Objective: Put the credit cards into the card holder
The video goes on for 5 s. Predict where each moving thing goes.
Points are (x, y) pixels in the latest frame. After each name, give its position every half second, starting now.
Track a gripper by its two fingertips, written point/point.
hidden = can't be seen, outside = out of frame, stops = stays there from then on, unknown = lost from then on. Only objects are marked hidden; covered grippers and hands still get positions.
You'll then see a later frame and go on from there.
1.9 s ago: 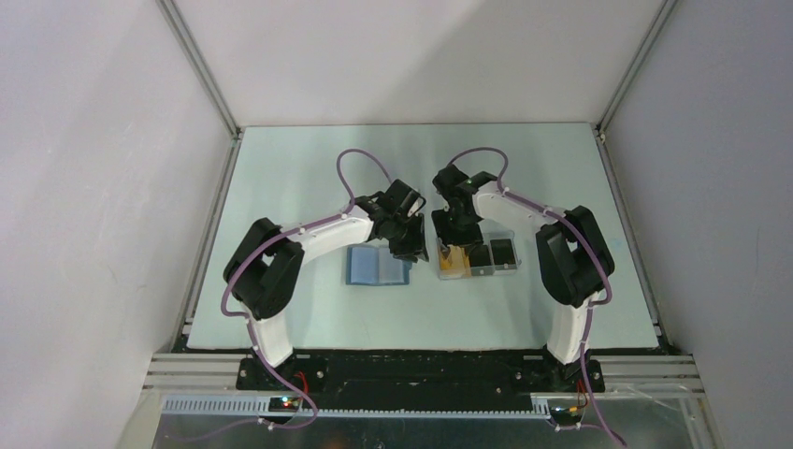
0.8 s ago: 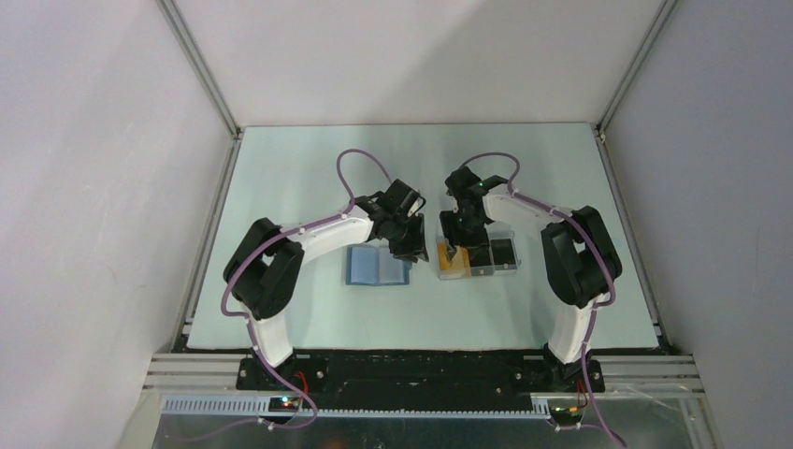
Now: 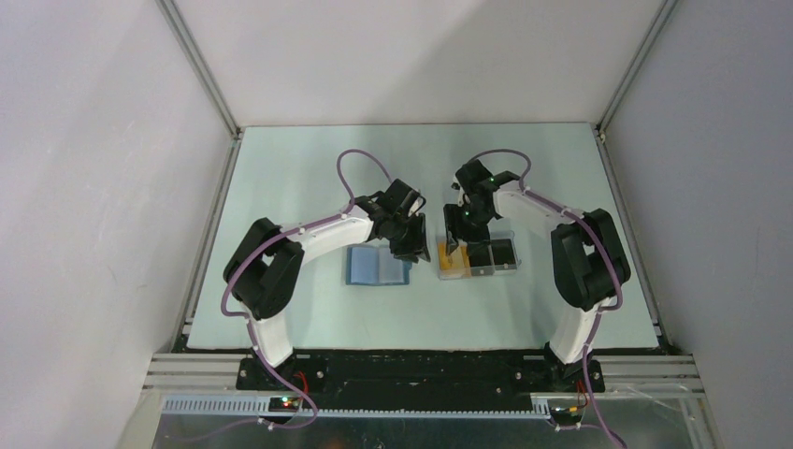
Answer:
robot's left gripper: (419, 260)/(429, 259) (426, 254)/(437, 252) (435, 251)/(439, 250) (438, 251)/(439, 250) (438, 250)/(438, 250) (438, 250)/(439, 250) (430, 242)/(432, 242) stops
robot's right gripper: (448, 253)/(466, 253) (448, 253)/(463, 254) (458, 255)/(469, 255) (468, 255)/(468, 255) (462, 252)/(467, 252) (445, 253)/(464, 253) (441, 262)/(465, 260) stops

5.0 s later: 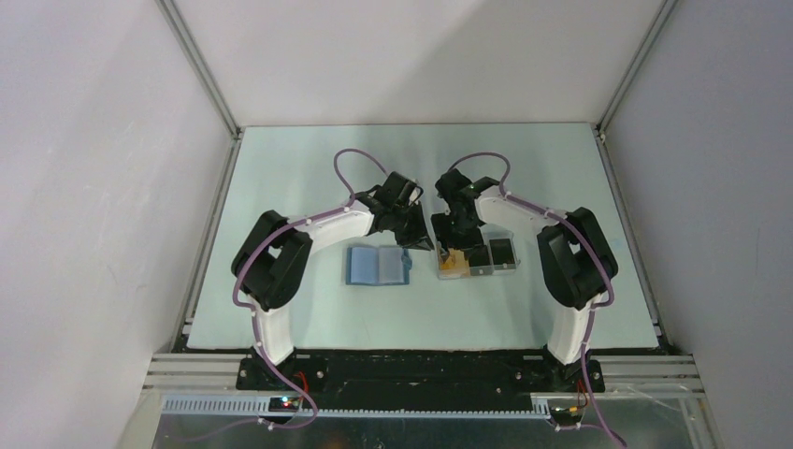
robot's right gripper: (444, 261)/(465, 257) (443, 263)/(468, 258) (446, 262)/(464, 258) (448, 259)/(466, 255) (446, 256)/(470, 251) (442, 261)/(466, 255) (445, 262)/(465, 256) (448, 259)/(465, 255) (447, 252)/(468, 248) (449, 256)/(469, 255) (458, 249)/(471, 253)

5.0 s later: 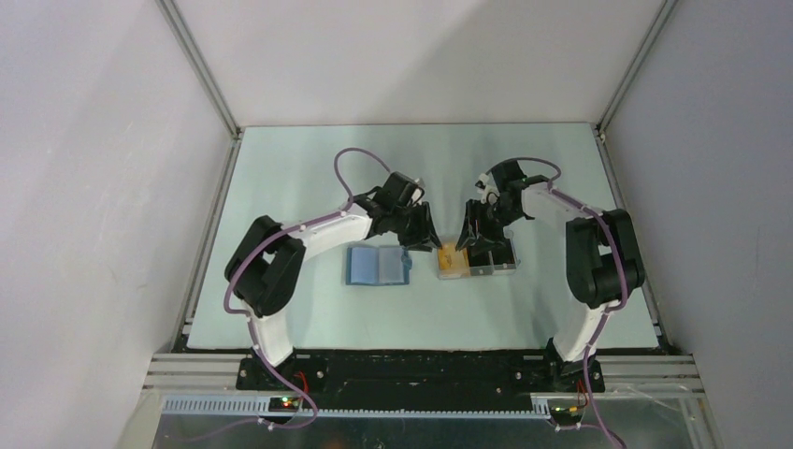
orange credit card: (452, 257) (452, 257) (452, 257) (451, 257) (450, 255) (452, 254) (454, 254) (457, 253) (456, 249) (455, 237) (447, 220)
robot's left gripper: (433, 249)/(441, 247) (435, 252)/(439, 251) (439, 252)/(439, 252) (439, 250)/(439, 250) (439, 250)/(439, 250) (439, 250)/(439, 250) (439, 250)/(439, 250) (439, 250)/(439, 250) (440, 250)/(440, 250) (432, 237)/(443, 234) (419, 226)/(430, 219)
robot's right gripper: (458, 249)/(471, 253) (455, 252)/(465, 256) (457, 255)/(471, 257) (452, 260)/(465, 262) (453, 253)/(457, 255) (455, 254)/(455, 254) (461, 253)/(461, 253) (465, 251)/(465, 251) (465, 247)/(465, 247) (464, 236)/(464, 236) (458, 220)/(458, 220)

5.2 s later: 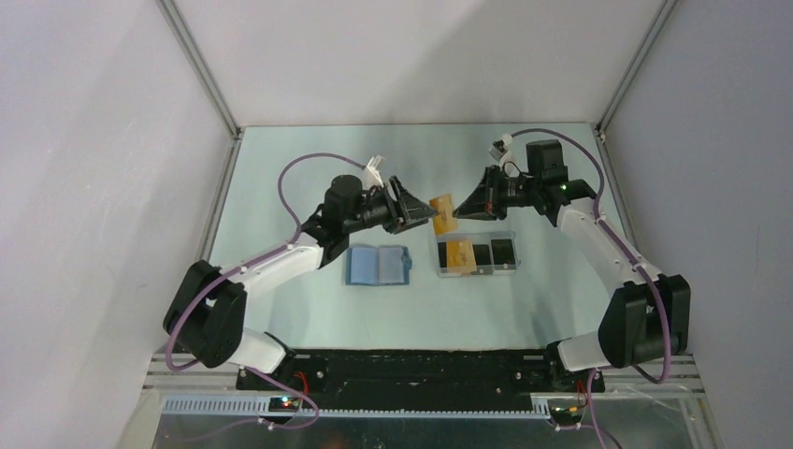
orange credit card: (444, 215) (436, 200) (431, 203) (429, 204) (425, 210) (395, 254) (390, 268) (390, 271) (389, 268) (388, 263) (383, 265)
robot's left gripper: (428, 218)/(437, 211) (439, 199)/(439, 199) (432, 202)/(432, 202) (430, 198)/(430, 198) (391, 217)/(397, 209) (342, 268)/(358, 261) (341, 273)/(353, 269) stops
robot's right gripper: (454, 214)/(454, 214) (448, 204)/(448, 204) (441, 197)/(446, 205) (433, 199)/(433, 199) (431, 207)/(431, 207) (397, 253)/(397, 253) (391, 265)/(391, 265) (394, 270)/(394, 270) (393, 267)/(393, 267) (390, 261)/(390, 261) (384, 264)/(384, 264)

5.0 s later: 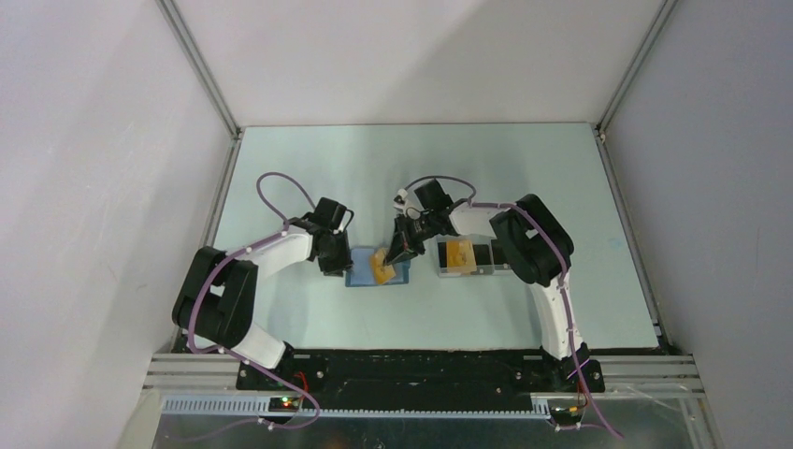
orange credit card: (383, 265) (380, 263) (380, 260) (382, 259) (381, 260) (379, 261) (376, 263) (377, 265) (374, 266) (370, 267) (366, 268)
robot's right gripper: (385, 264)/(385, 264) (383, 260)/(383, 260) (383, 258)/(383, 258) (384, 256)/(384, 256) (384, 256)/(384, 256) (381, 258)/(381, 258) (377, 265)/(380, 266) (372, 264)/(383, 266) (363, 268)/(379, 267) stops

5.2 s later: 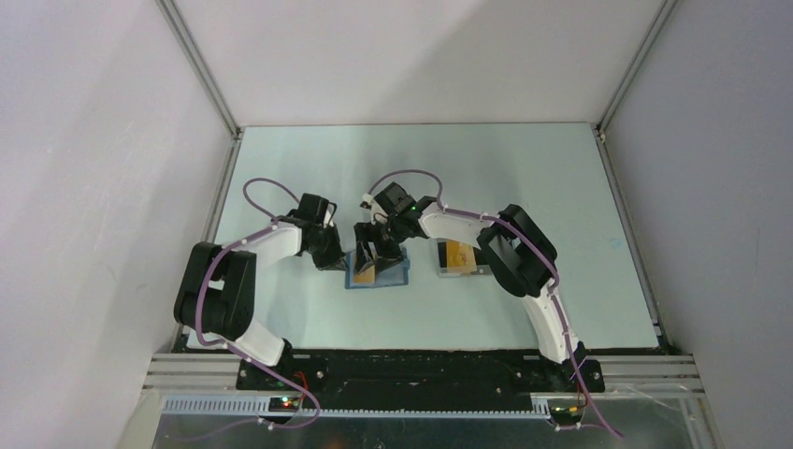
orange credit card: (364, 268) (364, 270) (367, 272) (369, 271) (370, 270) (377, 269) (383, 268) (389, 269) (396, 270) stops
robot's left gripper: (346, 267)/(346, 267) (345, 262)/(350, 260) (349, 261)/(356, 257) (353, 266)/(361, 263) (359, 269)/(367, 265) (366, 265)/(372, 262) (375, 258)/(381, 255) (389, 257)/(393, 253) (390, 257)/(394, 253) (387, 263)/(394, 258) (422, 241)/(430, 237)
robot's right gripper: (356, 274)/(374, 272) (363, 276)/(381, 273) (375, 271)/(394, 269) (385, 272)/(396, 271) (393, 275)/(396, 275) (395, 278)/(395, 278) (392, 280)/(392, 280) (392, 275)/(392, 275) (410, 267)/(410, 267) (426, 242)/(434, 243) (477, 250)/(493, 257)

